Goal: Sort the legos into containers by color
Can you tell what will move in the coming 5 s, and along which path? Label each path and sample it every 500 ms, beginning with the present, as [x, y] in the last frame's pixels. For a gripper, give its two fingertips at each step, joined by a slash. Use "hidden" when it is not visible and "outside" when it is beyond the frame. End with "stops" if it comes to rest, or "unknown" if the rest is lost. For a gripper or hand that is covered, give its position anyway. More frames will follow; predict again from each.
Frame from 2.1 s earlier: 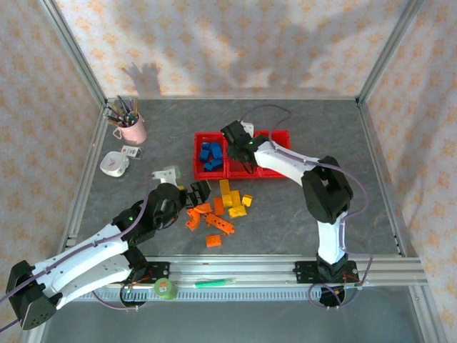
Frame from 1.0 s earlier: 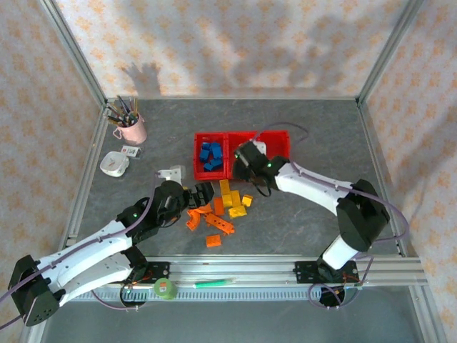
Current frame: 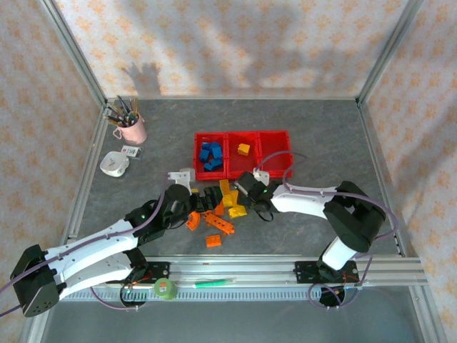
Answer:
robot's left gripper: [198, 196]/[217, 188] [199, 196]/[218, 188] [196, 193]/[215, 185] [185, 195]/[205, 186] [184, 195]/[204, 186] [184, 195]/[204, 186] [181, 196]/[201, 187] [176, 198]/[195, 187] [175, 199]/[194, 189] [175, 199]/[194, 189] [180, 197]/[200, 187]
robot's right gripper: [242, 193]/[257, 198] [249, 196]/[257, 199] [244, 183]/[251, 185] [238, 152]/[245, 154] [236, 145]/[247, 149] [239, 152]/[252, 155] [227, 179]/[243, 181] [221, 198]/[235, 198] [220, 195]/[230, 195] [221, 193]/[228, 193] [236, 164]/[243, 165]

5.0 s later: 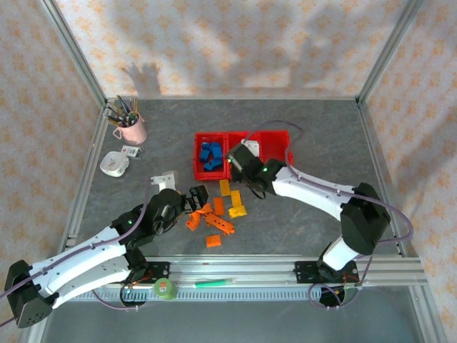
rectangular yellow lego brick: [225, 187] [225, 187] [225, 187] [225, 187] [225, 187] hidden hidden hidden hidden hidden [246, 163]
robot's left gripper: [180, 197]/[200, 188] [191, 189]/[211, 180] [192, 184]/[212, 174] [190, 184]/[208, 174] [182, 192]/[201, 182] [179, 194]/[198, 183] [178, 194]/[197, 183] [178, 194]/[197, 183] [182, 195]/[201, 184] [190, 189]/[209, 179] [193, 187]/[211, 176]
robot's right gripper: [236, 165]/[243, 166] [243, 145]/[250, 147] [239, 145]/[251, 147] [236, 155]/[250, 157] [220, 178]/[237, 179] [214, 181]/[229, 181] [216, 183]/[227, 183] [219, 183]/[226, 183] [228, 180]/[234, 181] [238, 152]/[244, 153] [236, 149]/[248, 151]

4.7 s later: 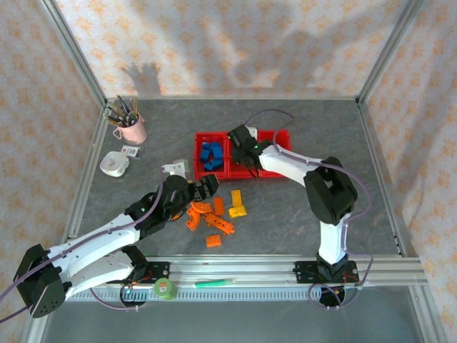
rectangular yellow lego brick: [236, 198] [236, 198] [236, 198] [236, 198] hidden hidden hidden hidden [241, 162] stops
robot's left gripper: [192, 187]/[211, 177] [192, 186]/[211, 176] [186, 189]/[203, 179] [181, 193]/[199, 183] [181, 194]/[199, 183] [182, 194]/[199, 183] [182, 194]/[201, 183] [191, 187]/[210, 177] [193, 182]/[212, 171] [193, 181]/[211, 171] [188, 187]/[206, 178]
robot's right gripper: [238, 150]/[245, 152] [237, 148]/[251, 150] [226, 176]/[243, 177] [222, 190]/[240, 190] [228, 193]/[240, 193] [231, 192]/[238, 192] [235, 183]/[242, 184] [242, 151]/[249, 153] [237, 144]/[247, 146] [237, 152]/[253, 155] [240, 188]/[258, 188]

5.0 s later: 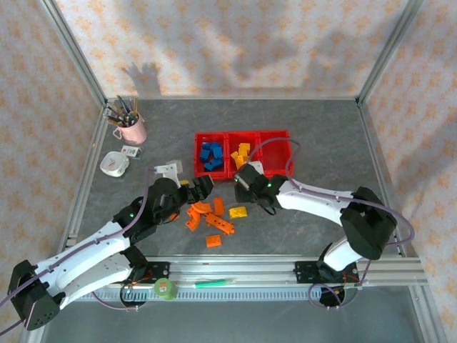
wide yellow lego brick: [238, 212] [238, 212] hidden [240, 210] [240, 209] hidden hidden hidden hidden [247, 146] [247, 146]
robot's left gripper: [188, 187]/[206, 178] [186, 191]/[204, 181] [182, 190]/[200, 180] [182, 191]/[200, 180] [182, 191]/[200, 180] [185, 190]/[204, 179] [190, 182]/[209, 171] [191, 179]/[210, 169] [183, 182]/[201, 172] [174, 189]/[192, 178] [172, 192]/[190, 181]
robot's right gripper: [239, 188]/[258, 187] [239, 214]/[258, 210] [231, 212]/[251, 209] [233, 201]/[248, 199] [236, 199]/[243, 198] [236, 165]/[243, 166] [239, 140]/[247, 141] [235, 142]/[249, 144] [217, 169]/[235, 170] [209, 186]/[228, 189] [210, 193]/[224, 197]

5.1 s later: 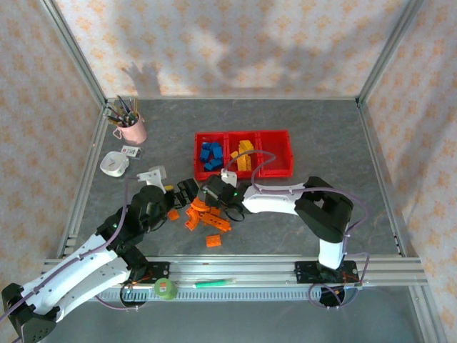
rectangular orange lego brick: [216, 207] [216, 207] [233, 192] [250, 178] [267, 158] [269, 154] hidden [267, 156] stops
robot's left gripper: [172, 192]/[190, 181] [172, 193]/[190, 182] [172, 193]/[190, 182] [177, 193]/[196, 182] [190, 185]/[209, 174] [194, 180]/[213, 170] [189, 177]/[207, 167] [173, 187]/[191, 176] [164, 193]/[182, 180] stops
robot's right gripper: [210, 194]/[222, 197] [210, 197]/[220, 199] [213, 197]/[219, 199] [236, 179]/[242, 181] [277, 140]/[282, 144] [272, 135]/[281, 140] [259, 137]/[272, 142] [218, 174]/[235, 171] [193, 201]/[208, 192] [188, 206]/[202, 197] [188, 205]/[198, 198]

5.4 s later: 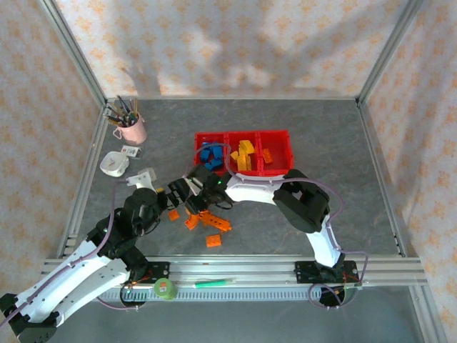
curved orange lego piece: [199, 206] [209, 196] [218, 186] [242, 172] [265, 159] hidden [274, 153] stops
robot's left gripper: [163, 195]/[181, 182] [163, 195]/[181, 182] [166, 194]/[184, 181] [178, 187]/[197, 176] [188, 180]/[207, 169] [187, 178]/[205, 166] [174, 184]/[192, 172] [159, 195]/[175, 181] [144, 205]/[162, 188] [136, 203]/[152, 184] [133, 203]/[147, 183]
robot's right gripper: [188, 204]/[196, 199] [192, 199]/[199, 194] [209, 179]/[217, 177] [261, 141]/[269, 143] [270, 134]/[280, 137] [262, 135]/[276, 139] [225, 161]/[242, 162] [189, 195]/[208, 192] [178, 198]/[196, 195] [180, 206]/[196, 202] [185, 208]/[196, 205]

